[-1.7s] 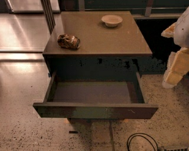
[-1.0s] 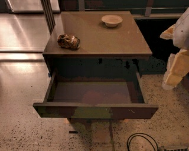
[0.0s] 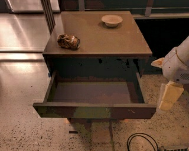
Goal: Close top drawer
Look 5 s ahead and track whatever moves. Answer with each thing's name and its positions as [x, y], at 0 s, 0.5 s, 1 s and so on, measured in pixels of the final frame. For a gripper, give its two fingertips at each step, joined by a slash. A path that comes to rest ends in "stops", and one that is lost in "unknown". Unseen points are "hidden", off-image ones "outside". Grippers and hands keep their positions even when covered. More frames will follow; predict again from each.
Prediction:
robot gripper: [152, 64]/[160, 112] [143, 73]/[154, 118] [135, 82]/[149, 124] [125, 95]/[135, 135] [119, 110]/[123, 131] [121, 117]/[122, 124] [119, 121]/[120, 124] [114, 123]/[115, 126] [103, 120]/[105, 123] [103, 119]/[104, 121] [104, 116]/[105, 118]

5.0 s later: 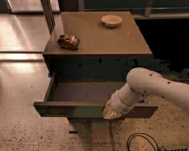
dark gray top drawer: [96, 94] [96, 92] [96, 91] [96, 91] [96, 87] [96, 85] [96, 83] [96, 83] [96, 81] [96, 79] [96, 76]
robot gripper: [104, 116]/[105, 118] [106, 114]/[107, 116] [106, 114]/[107, 116] [104, 111]/[105, 113] [102, 104]/[103, 106] [104, 100]/[105, 103] [106, 98]/[107, 100] [107, 97]/[108, 99] [106, 96]/[107, 99] [106, 95]/[107, 97] [105, 92]/[106, 94]

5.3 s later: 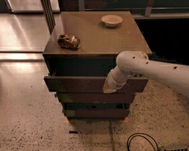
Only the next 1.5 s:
robot gripper: [104, 91]/[105, 93] [102, 90]/[104, 92] [102, 86]/[103, 88] [102, 83]/[103, 86]

